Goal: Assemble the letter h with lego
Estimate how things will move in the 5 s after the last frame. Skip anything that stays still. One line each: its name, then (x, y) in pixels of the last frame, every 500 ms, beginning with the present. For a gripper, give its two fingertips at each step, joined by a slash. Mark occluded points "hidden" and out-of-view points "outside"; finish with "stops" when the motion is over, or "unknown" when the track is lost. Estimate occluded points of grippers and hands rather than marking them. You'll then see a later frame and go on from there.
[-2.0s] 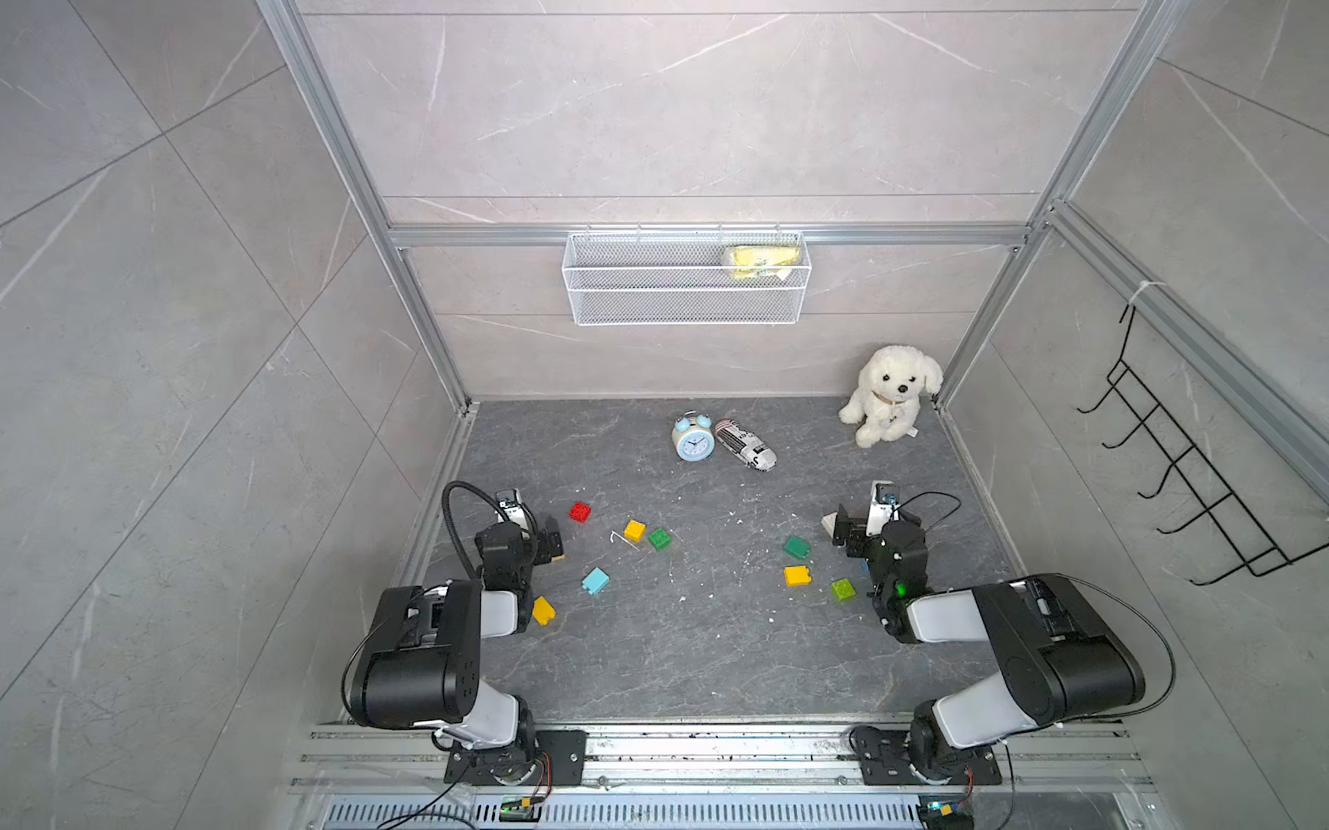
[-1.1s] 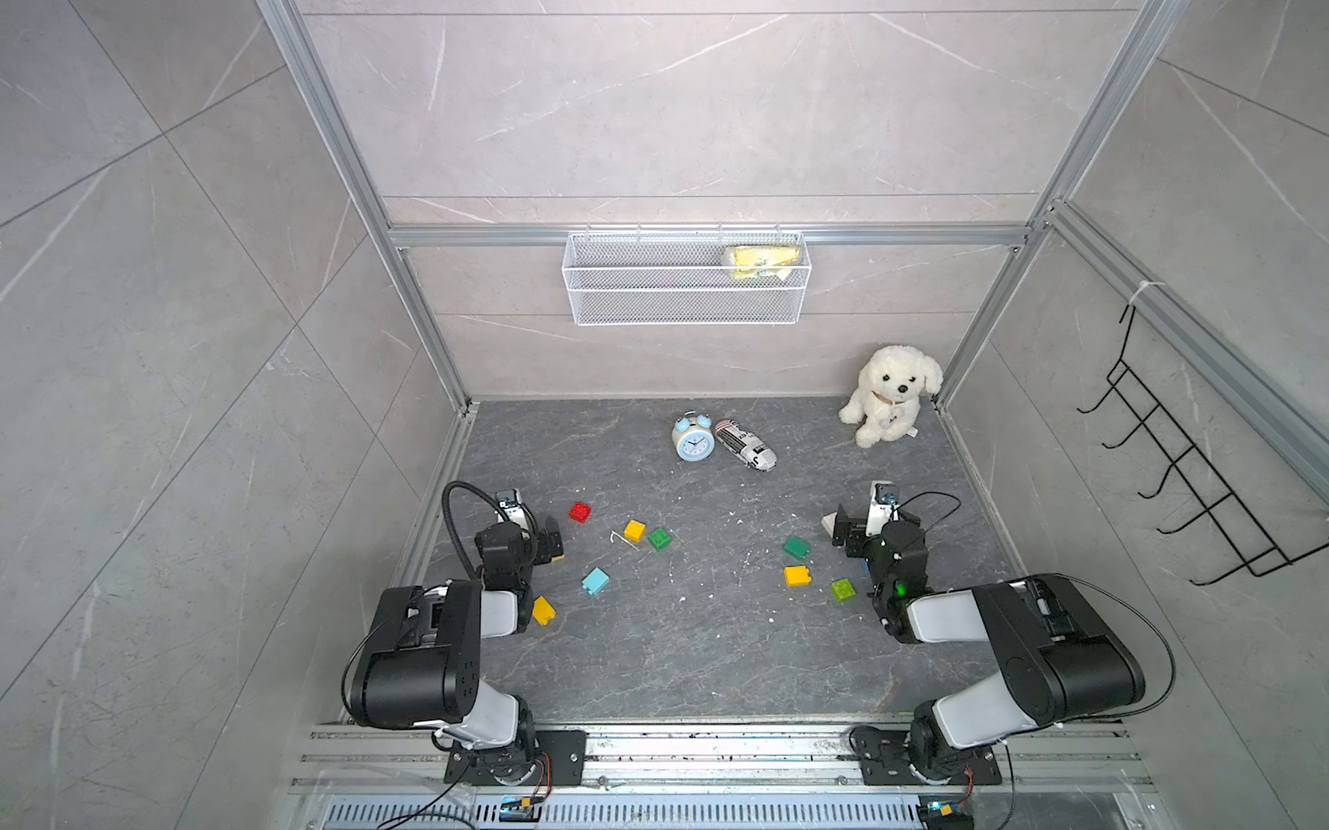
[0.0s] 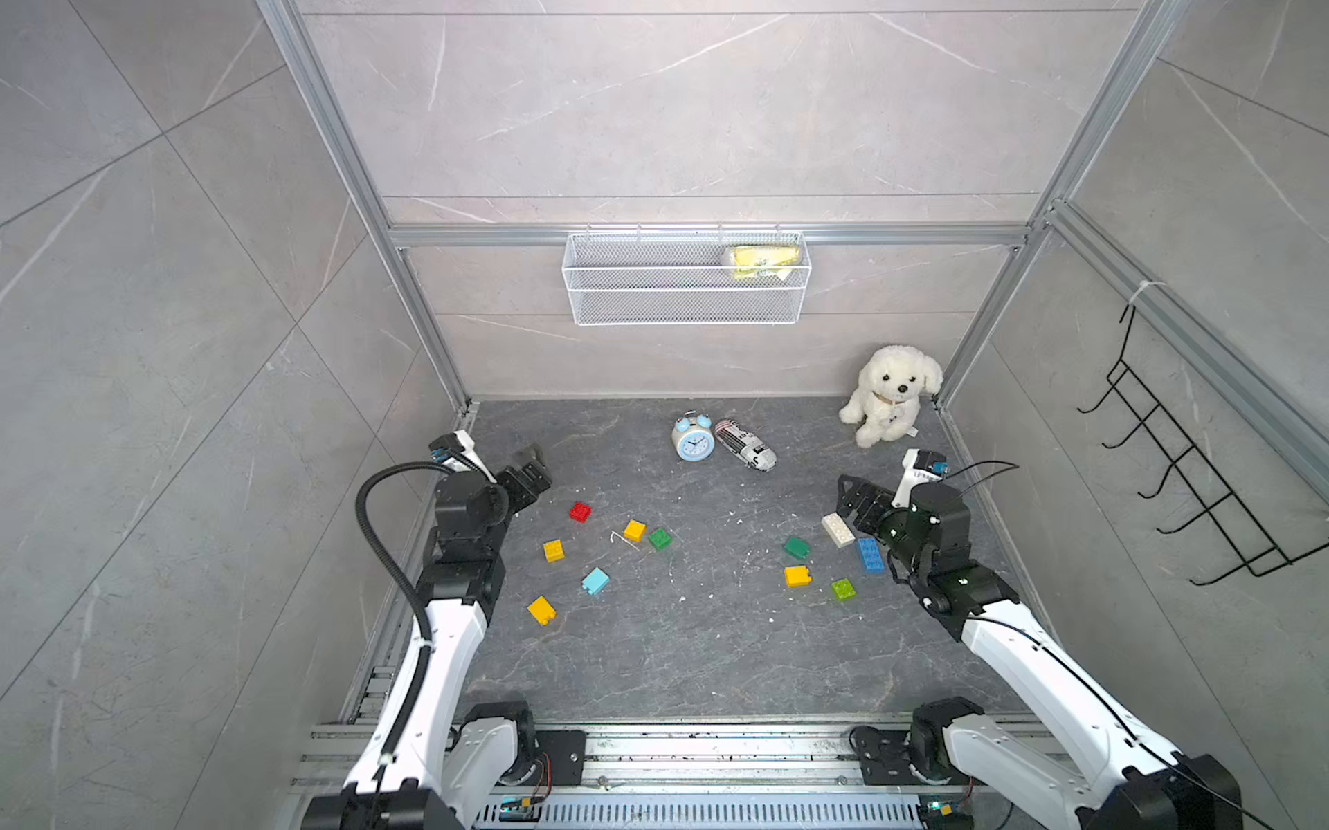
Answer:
yellow lego brick: (633, 531) (633, 531) (633, 531) (633, 531) (633, 533) (633, 537) hidden (667, 579) stops
robot's left gripper: (495, 472)/(539, 446) (559, 485)/(608, 468) (604, 534)/(647, 525) (621, 532)/(656, 528) (624, 536)/(650, 535) (629, 538)/(644, 536) (638, 559)/(654, 557) (661, 588)/(679, 585) (660, 556)/(697, 552) (642, 534)/(676, 543) (653, 543)/(678, 550)
robot's right gripper: (841, 478)/(886, 495) (703, 557)/(736, 546) (700, 577)/(732, 561) (715, 565)/(747, 552) stops

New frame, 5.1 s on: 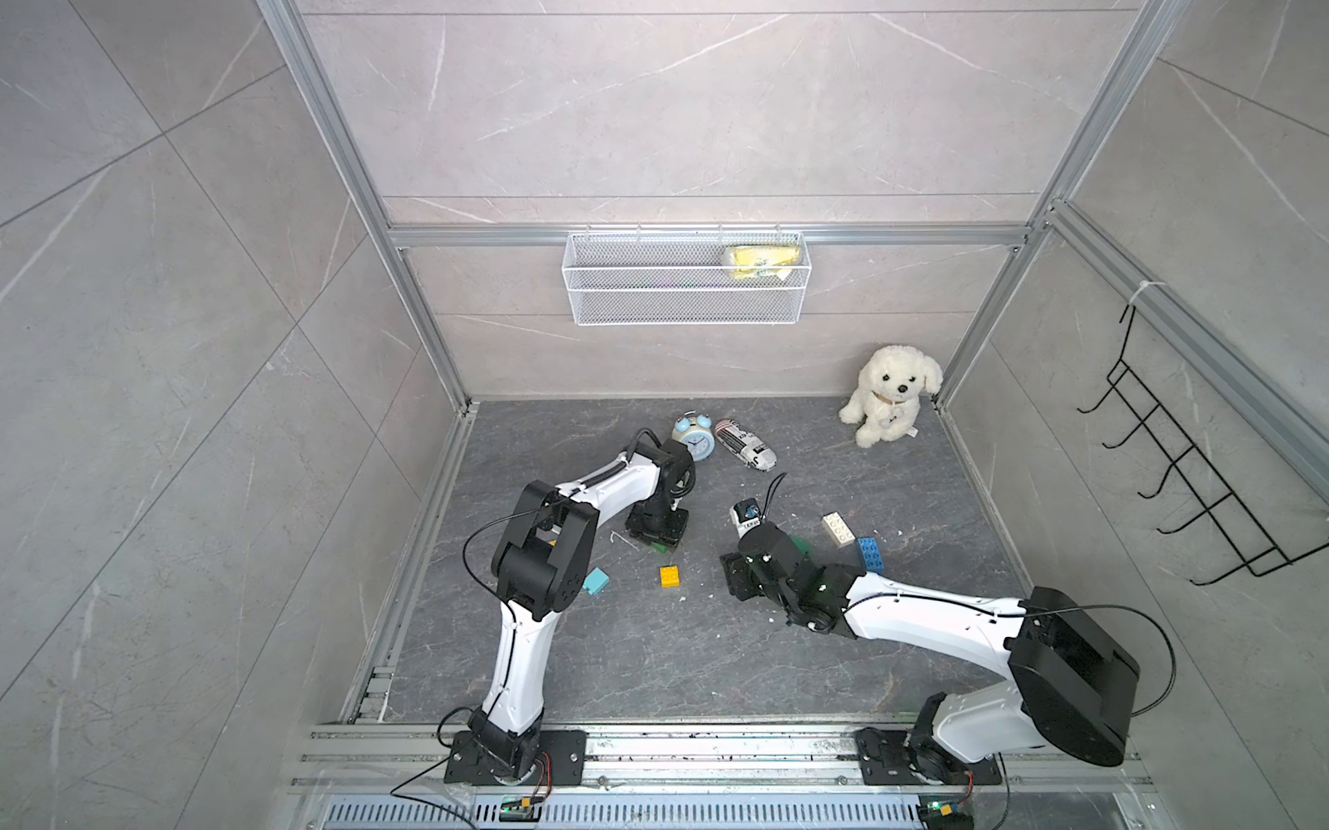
green lego brick: (658, 542) (644, 550) (644, 557) (644, 558) (659, 565) stops
robot's left gripper: (653, 544)/(675, 550) (637, 560)/(653, 559) (629, 563)/(658, 558) (635, 561)/(651, 558) (650, 564)/(667, 560) (662, 583)/(679, 580) (665, 579)/(682, 576) (661, 576)/(678, 574) (661, 579)/(678, 577) (657, 576)/(675, 573) (648, 547)/(699, 543)
robot's right gripper: (721, 559)/(752, 547) (721, 559)/(751, 547) (720, 560)/(750, 549) (720, 561)/(749, 549) (729, 556)/(756, 548) (737, 553)/(763, 546) (736, 553)/(763, 547) (735, 554)/(762, 547) (737, 552)/(764, 546) (784, 531)/(822, 537) (817, 533)/(853, 547)

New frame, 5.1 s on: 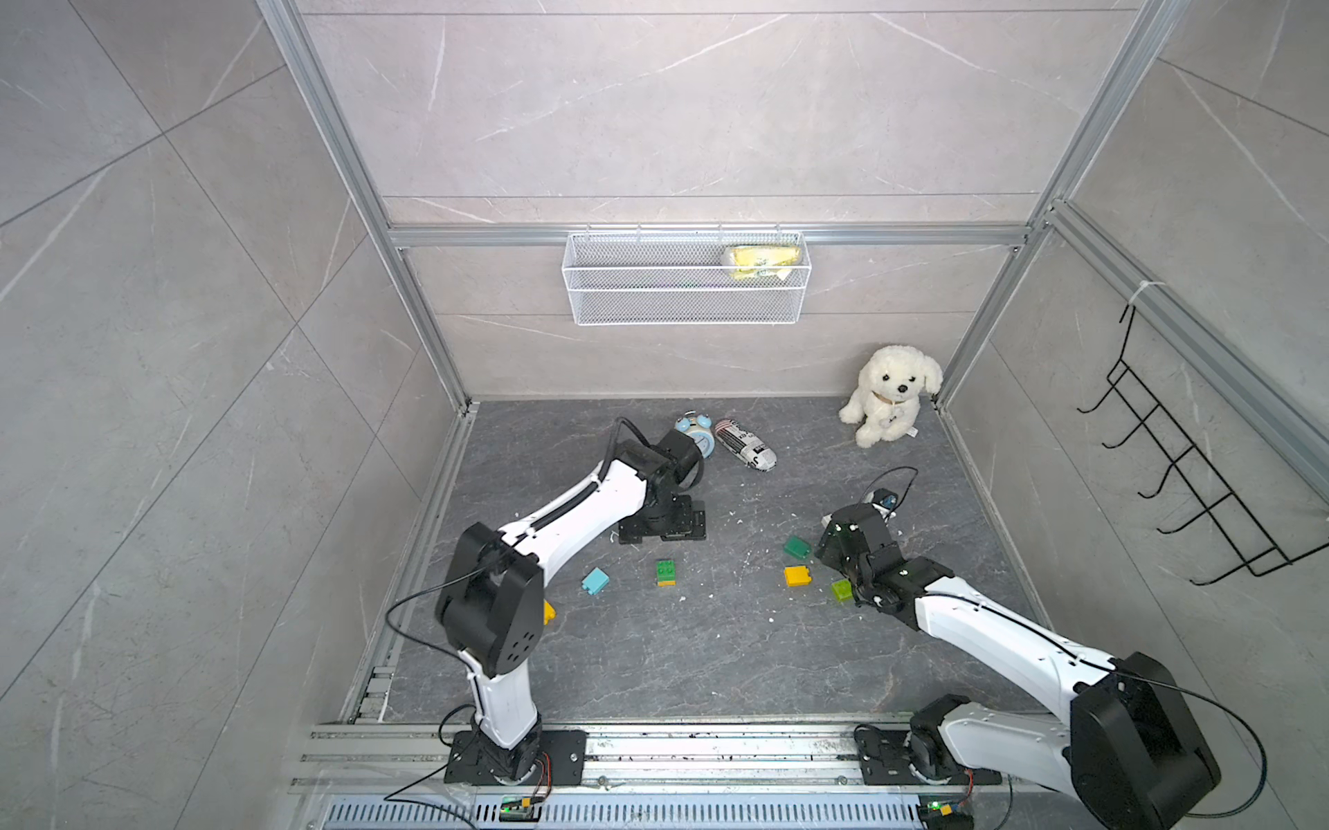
light blue lego brick: (596, 581) hidden (596, 581) (598, 580) (602, 579) (605, 579) (618, 600) (642, 630) (652, 639) stops
robot's left gripper: (643, 540)/(695, 537) (560, 598)/(614, 582) (566, 598)/(603, 561) (577, 597)/(609, 564) (592, 582)/(619, 561) (595, 582)/(615, 570) (609, 592)/(630, 584) (637, 631)/(664, 630) (624, 605)/(677, 603) (582, 598)/(627, 579) (581, 584)/(624, 564)
robot's right gripper: (827, 533)/(862, 549) (812, 537)/(839, 548) (772, 548)/(799, 552) (767, 544)/(794, 546) (769, 544)/(797, 546) (771, 545)/(800, 547) (771, 545)/(800, 547) (758, 545)/(789, 544) (701, 582)/(730, 565) (653, 662)/(670, 612) (645, 656)/(651, 622)

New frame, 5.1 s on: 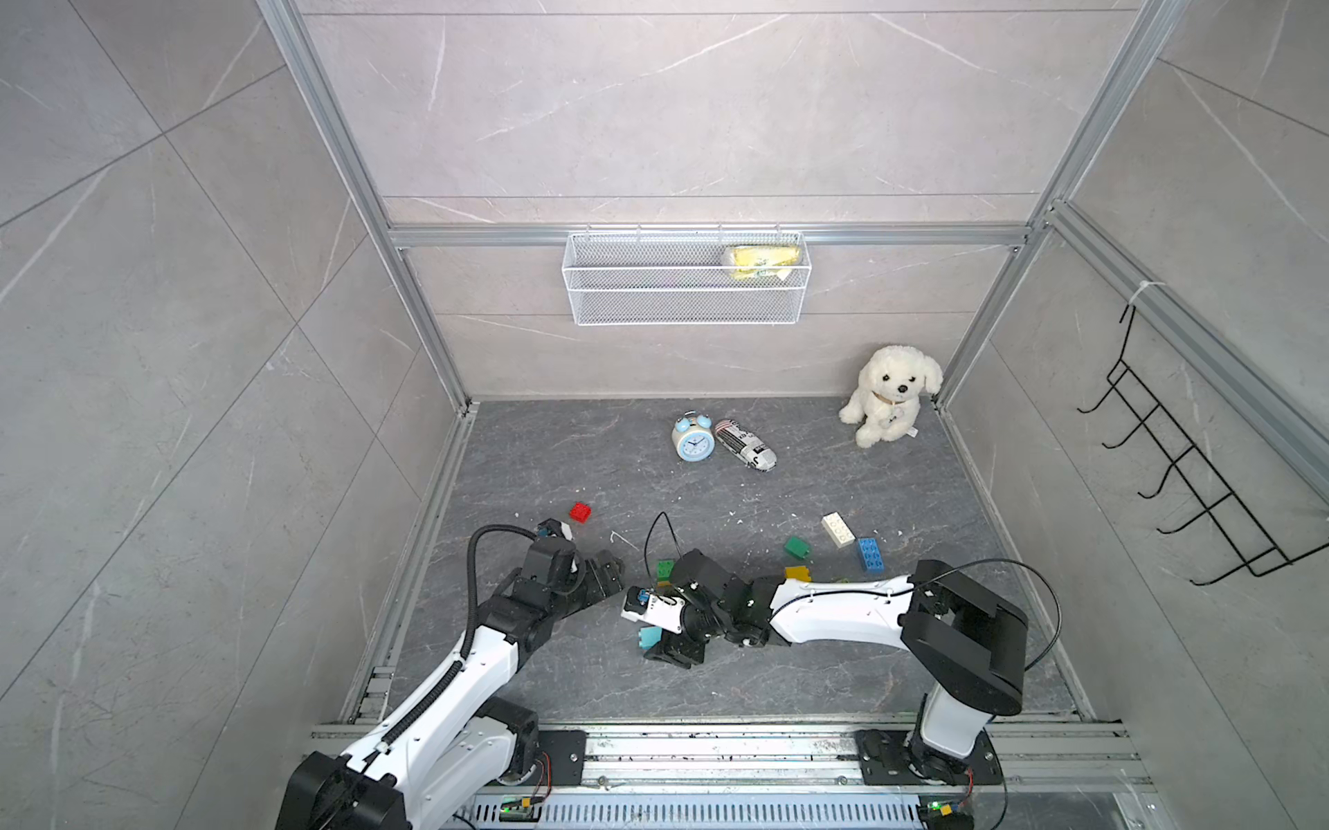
light blue lego brick: (650, 637) (648, 637) (647, 640) (656, 623) (674, 593) (691, 562) stops
robot's left gripper: (580, 586)/(622, 565) (575, 586)/(615, 564) (569, 589)/(606, 564) (569, 593)/(603, 568) (615, 581)/(641, 567) (663, 585)/(681, 577) (670, 577)/(686, 565) (678, 558)/(693, 546) (683, 550)/(696, 539) (691, 561)/(700, 553) (696, 553)/(697, 552)
robot's right gripper: (646, 657)/(652, 622) (649, 655)/(655, 622) (648, 650)/(650, 629) (649, 644)/(652, 625) (671, 611)/(677, 593) (690, 574)/(695, 559) (695, 568)/(700, 554) (698, 571)/(703, 558) stops

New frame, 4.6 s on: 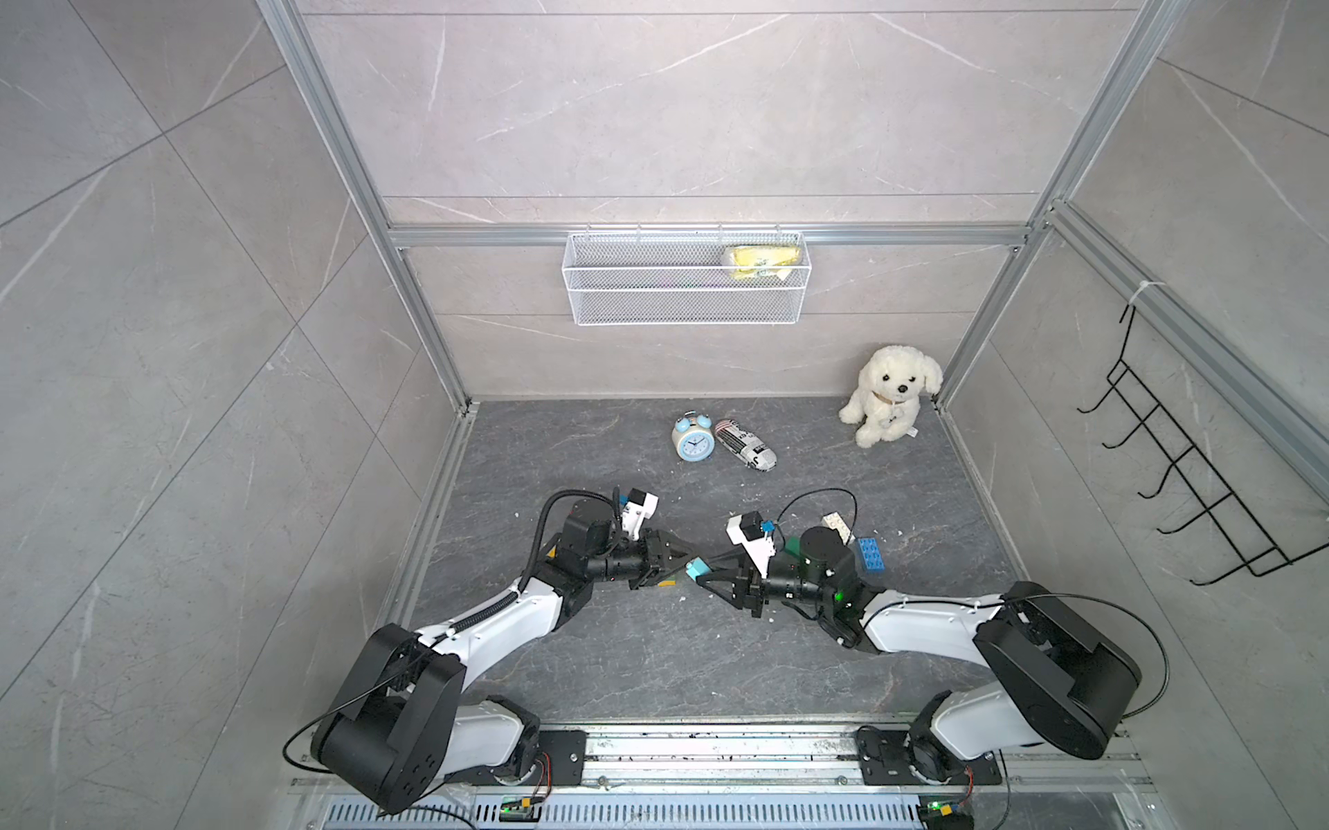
light blue lego brick: (698, 569) (696, 569) (696, 566) (716, 604) (725, 647) (725, 647) hidden (691, 670) hidden hidden hidden
robot's left gripper: (693, 560)/(701, 553) (695, 552)/(696, 551) (693, 548)/(693, 547) (687, 553)/(688, 552) (641, 597)/(675, 579) (620, 623)/(660, 607) (605, 622)/(647, 605) (588, 626)/(633, 607) (586, 624)/(630, 603) (574, 631)/(619, 608) (578, 640)/(623, 618)
robot's right gripper: (697, 579)/(701, 565) (697, 579)/(702, 566) (697, 576)/(701, 563) (697, 568)/(703, 555) (712, 554)/(733, 539) (734, 642)/(761, 622) (697, 651)/(725, 640) (678, 655)/(706, 642) (681, 679)/(717, 648) (685, 670)/(704, 657) (711, 614)/(740, 617)

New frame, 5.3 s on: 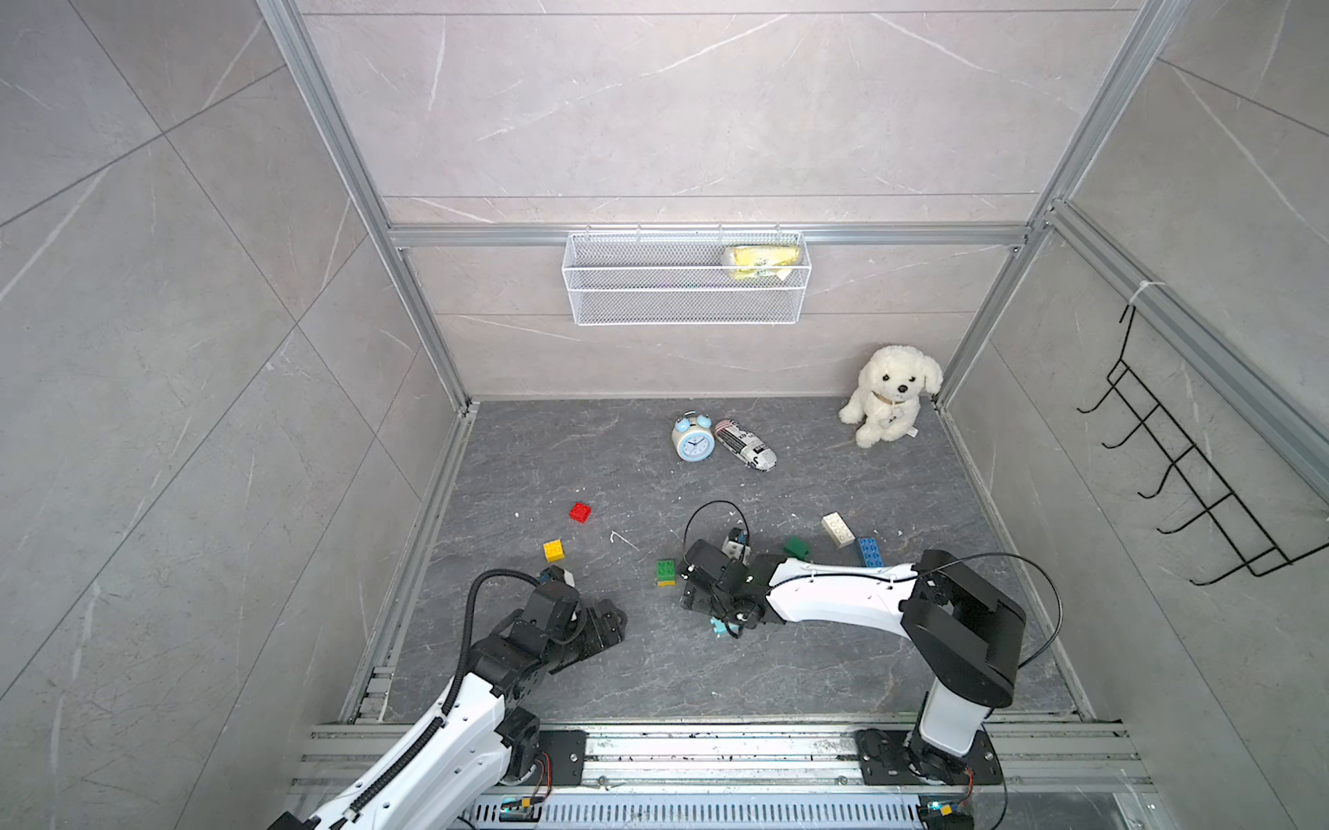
light blue lego brick: (723, 625) (723, 622) (723, 620) hidden hidden (708, 612) (703, 609) (696, 606) (703, 605) (713, 596) (721, 589)
robot's left gripper: (581, 640)/(625, 619) (583, 635)/(626, 615) (585, 634)/(628, 615) (585, 632)/(628, 613) (585, 632)/(628, 613) (617, 622)/(650, 608) (670, 599)/(688, 587) (694, 597)/(704, 591) (700, 594)/(705, 591) (711, 568)/(718, 567) (708, 568)/(716, 567)
robot's right gripper: (691, 591)/(733, 604) (695, 590)/(733, 567) (738, 642)/(751, 599) (722, 639)/(727, 599) (725, 642)/(728, 615) (715, 632)/(719, 614) (699, 616)/(703, 599) (694, 618)/(698, 601) (695, 619)/(702, 598) (735, 558)/(777, 534) (779, 528)/(830, 531)

